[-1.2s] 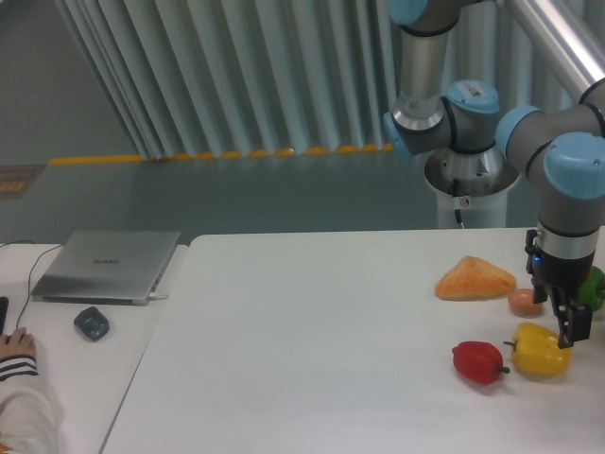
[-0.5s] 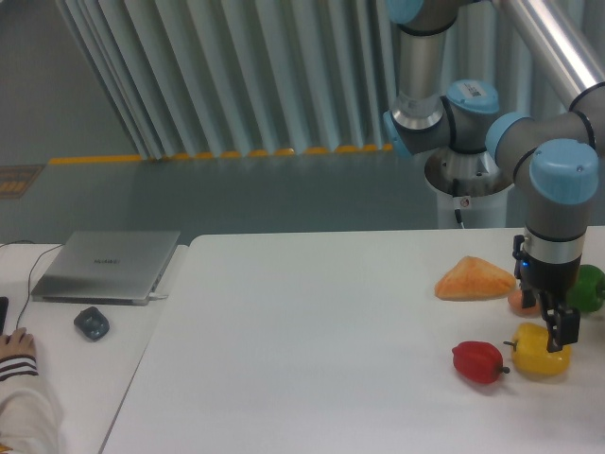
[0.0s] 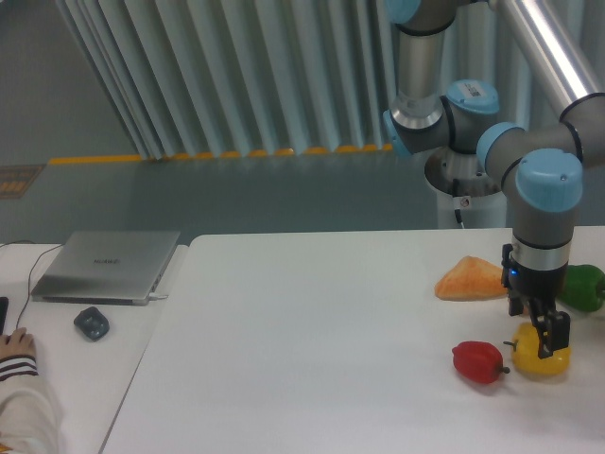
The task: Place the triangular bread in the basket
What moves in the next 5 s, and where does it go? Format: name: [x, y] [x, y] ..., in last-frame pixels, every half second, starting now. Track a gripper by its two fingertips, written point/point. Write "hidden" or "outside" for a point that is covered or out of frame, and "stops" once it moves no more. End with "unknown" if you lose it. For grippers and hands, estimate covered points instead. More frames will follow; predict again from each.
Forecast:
gripper: [545, 355]/[517, 316] [551, 356]/[518, 319] [544, 356]/[509, 319] [524, 366]/[483, 332] [490, 339]/[456, 304] [467, 311]/[447, 273] [454, 297]/[438, 260] [460, 294]/[447, 256] [477, 294]/[465, 256] [482, 294]/[468, 256] [482, 294]/[470, 261]

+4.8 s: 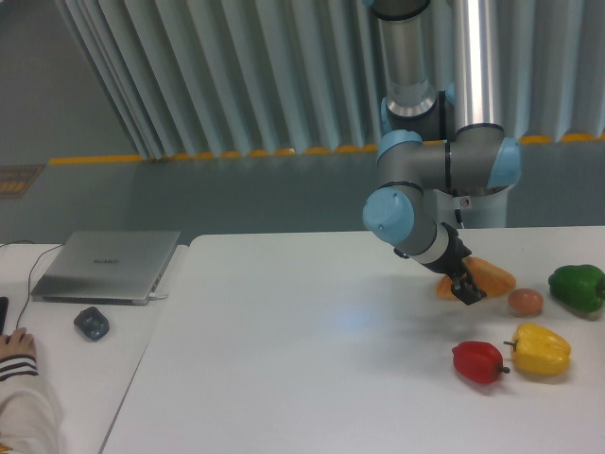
triangular bread: [475, 280] [476, 280] [477, 280] [484, 291] [498, 302] hidden hidden hidden hidden hidden hidden
gripper: [482, 295]/[468, 257] [482, 291]/[473, 270] [480, 274]/[479, 273] [473, 278]/[472, 277] [529, 306]/[528, 305] outside outside outside outside outside outside

